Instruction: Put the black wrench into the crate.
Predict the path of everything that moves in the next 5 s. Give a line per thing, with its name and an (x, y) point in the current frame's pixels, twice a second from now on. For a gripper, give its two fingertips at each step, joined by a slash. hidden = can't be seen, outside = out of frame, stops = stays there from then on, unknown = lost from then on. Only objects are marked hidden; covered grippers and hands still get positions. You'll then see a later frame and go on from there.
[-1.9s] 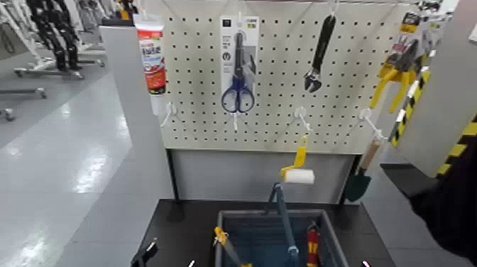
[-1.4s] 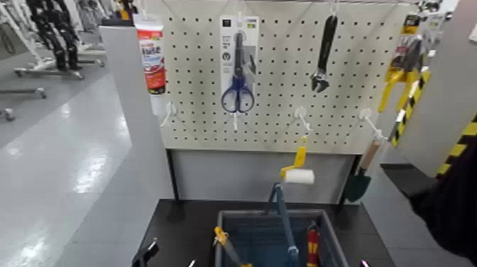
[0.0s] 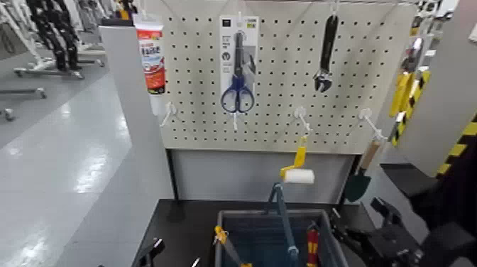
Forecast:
black adjustable wrench: (326, 54) (326, 54) (325, 54) (324, 54) (324, 54) (326, 54) (325, 54) (326, 53) (335, 40) (345, 22) (340, 54)
robot's left gripper: (163, 245)/(200, 264) (166, 243)/(201, 262) (169, 241)/(204, 261) (170, 240)/(205, 260) (172, 239)/(206, 259) (173, 237)/(207, 258) (174, 236)/(208, 258) stops
robot's right gripper: (333, 217)/(375, 204) (339, 177)/(379, 163) (337, 141)/(374, 125) (333, 112)/(368, 93) (325, 92)/(357, 70) (316, 76)/(342, 57) (311, 60)/(319, 54) (316, 56)/(317, 55) (319, 50)/(321, 49) (339, 13)/(340, 12) (328, 45)/(329, 44)

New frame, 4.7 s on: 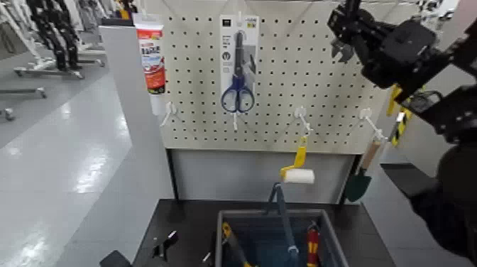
black adjustable wrench: (348, 16) (335, 80) (329, 127) (328, 163) (322, 192) (314, 207) (312, 212) hidden hidden hidden hidden
robot's right gripper: (336, 17)/(337, 15) (322, 75)/(324, 74) (318, 133)/(319, 133) (322, 166)/(323, 166) (314, 193)/(315, 193) (305, 210)/(306, 209) (303, 215)/(305, 214) (299, 223)/(316, 215) (301, 224)/(324, 213) (307, 219)/(334, 208) (322, 237)/(360, 225)

